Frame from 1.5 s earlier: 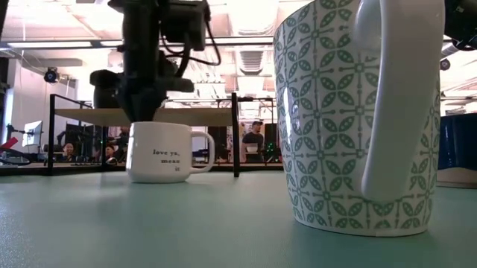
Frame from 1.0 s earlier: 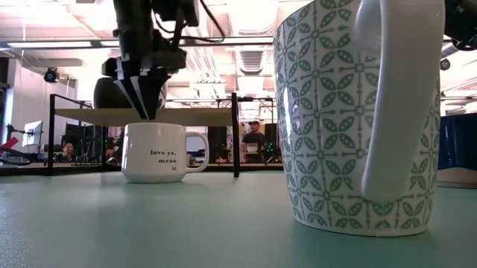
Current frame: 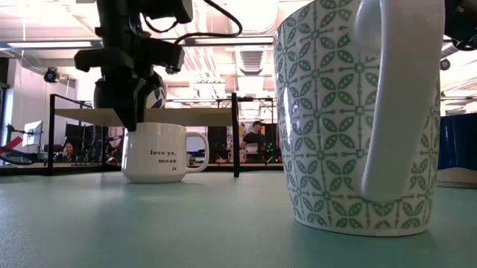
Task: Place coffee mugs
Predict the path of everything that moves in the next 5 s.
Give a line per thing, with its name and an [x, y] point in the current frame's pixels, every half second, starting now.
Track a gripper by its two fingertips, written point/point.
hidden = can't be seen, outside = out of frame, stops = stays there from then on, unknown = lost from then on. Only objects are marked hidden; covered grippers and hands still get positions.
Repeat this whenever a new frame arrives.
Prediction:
white "love ya, mean it" mug: [158, 153] [153, 147] [148, 142] [142, 153] [144, 153] [144, 153] [144, 153] [144, 153] [146, 146] [156, 116] [163, 99]
robot's left gripper: [138, 131]/[133, 133] [139, 136]/[139, 136] [152, 124]/[152, 124] [152, 140]/[152, 140] [152, 122]/[153, 122] [145, 119]/[145, 119] [131, 111]/[131, 112] [133, 131]/[134, 133] [138, 144]/[139, 145] [148, 121]/[148, 121] [163, 75]/[163, 75]

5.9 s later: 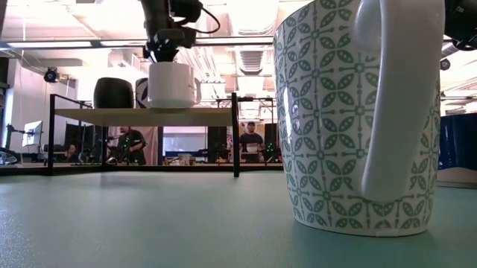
white "love ya, mean it" mug: [172, 86] [175, 87] [178, 89] [178, 89] [177, 90] [177, 91] [181, 93] [183, 96] stops
robot's left gripper: [169, 84]/[169, 84] [172, 89]/[173, 88] [177, 74]/[178, 73] [176, 64]/[176, 63] [169, 77]/[169, 76] [173, 78]/[173, 78] [175, 80]/[175, 80] [179, 88]/[179, 88] stops

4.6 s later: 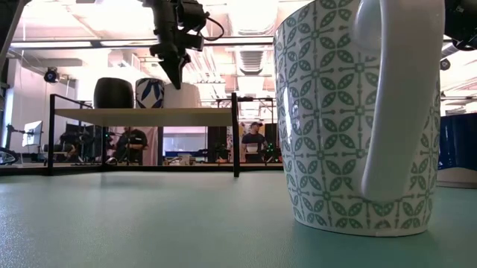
robot's left gripper: [179, 88]/[179, 88] [183, 87]/[182, 87] [184, 87]/[183, 87] [183, 80]/[182, 80] [192, 39]/[190, 37] [186, 29]/[183, 25] [160, 17]/[159, 11] [176, 20]/[174, 14] [191, 31]/[189, 25] [200, 5]/outside outside
robot's right gripper: outside outside outside outside outside outside outside outside outside/[394, 3] [381, 68]/[382, 72] [378, 70]/[379, 76]

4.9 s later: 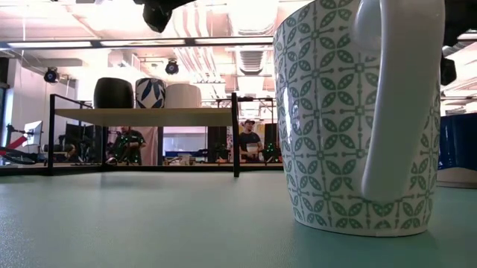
robot's left gripper: outside [193, 5]/[194, 1] outside outside outside outside outside outside outside outside outside
robot's right gripper: [380, 71]/[382, 76] [389, 86]/[391, 90] [379, 106]/[382, 109] [366, 107]/[373, 110] [359, 117]/[366, 118] [360, 136]/[366, 136] [357, 145]/[360, 144] [360, 140]/[360, 140] [325, 83]/[325, 83] [292, 62]/[292, 62] [282, 53]/[282, 53]

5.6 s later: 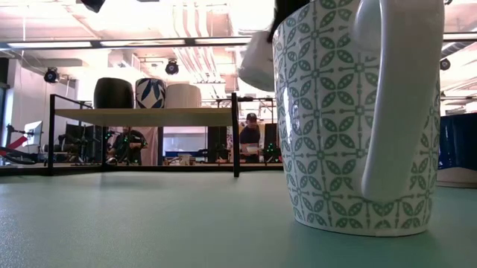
white "let the adventure begin" mug: [268, 63] [241, 83] [228, 116] [226, 150] [226, 153] [226, 153] [226, 153] [226, 153] [219, 151] [198, 141] [141, 141]
robot's left gripper: outside outside [143, 8]/[143, 5] [142, 14]/[141, 10] [146, 30]/[143, 24] [167, 52]/[161, 45] [199, 90]/[194, 89] [212, 126]/[207, 128] [209, 139]/[205, 140] [194, 133]/[194, 133] [152, 136]/[152, 136]
robot's right gripper: [266, 32]/[266, 32] [239, 38]/[239, 38] [217, 95]/[217, 95] [213, 116]/[213, 117] [249, 52]/[249, 60] [295, 21]/[297, 26] [329, 57]/[330, 62] [357, 77]/[357, 82] [371, 112]/[370, 115] stops

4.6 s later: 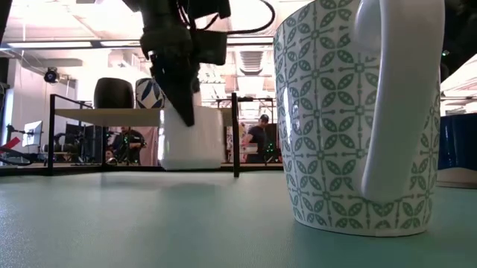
white "let the adventure begin" mug: [192, 138] [128, 142] [95, 147] [75, 151] [75, 149] [76, 138] [77, 128] [84, 111] [94, 89] [102, 78] [106, 83]
robot's left gripper: [190, 127]/[190, 127] [141, 134]/[141, 134] [98, 135]/[99, 135] [99, 120]/[103, 118] [74, 117]/[66, 115] [58, 138]/[50, 138] [67, 129]/[67, 129] [77, 81]/[77, 81] [84, 57]/[84, 57] [93, 65]/[93, 65] [92, 72]/[92, 72]

